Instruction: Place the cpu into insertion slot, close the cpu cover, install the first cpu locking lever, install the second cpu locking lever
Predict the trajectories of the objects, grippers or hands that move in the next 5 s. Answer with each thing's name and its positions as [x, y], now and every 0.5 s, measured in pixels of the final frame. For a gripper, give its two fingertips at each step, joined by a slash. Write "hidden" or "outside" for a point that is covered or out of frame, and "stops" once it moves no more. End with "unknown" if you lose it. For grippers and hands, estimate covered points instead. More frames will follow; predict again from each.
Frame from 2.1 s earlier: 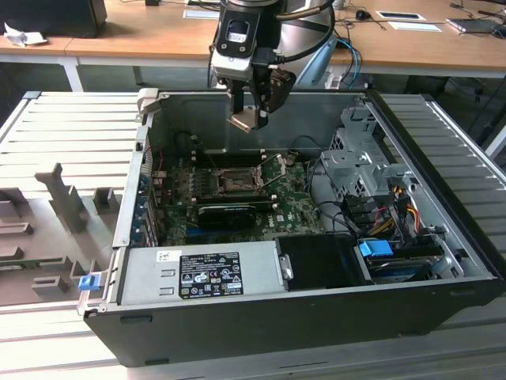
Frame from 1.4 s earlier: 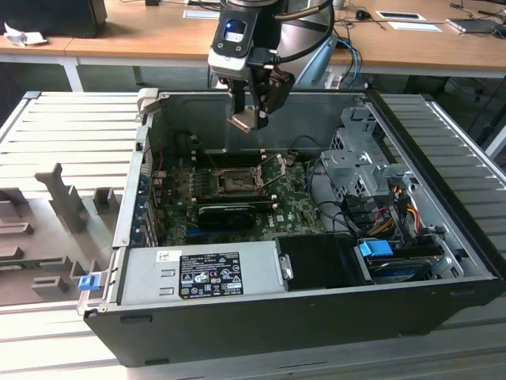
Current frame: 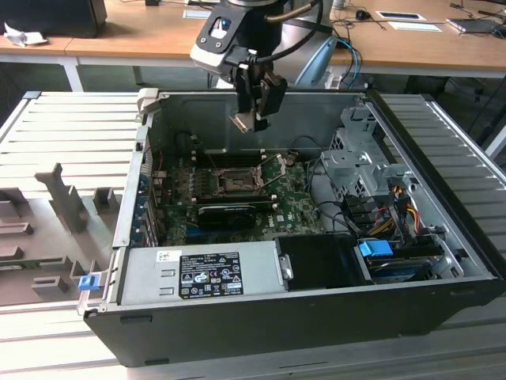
silver square CPU: [250, 121] [250, 122] [251, 123] [252, 123] [252, 127] [251, 131] [251, 134] [251, 137] [250, 140] [250, 142] [249, 144]
gripper: [261, 132]/[246, 118] [260, 133]/[248, 118] [260, 134]/[250, 118] [259, 135]/[252, 119] [258, 139]/[252, 123] [258, 142]/[253, 125] [257, 147]/[253, 130] [257, 151]/[252, 134] [257, 155]/[252, 138] [257, 157]/[252, 140] [256, 159]/[252, 142]

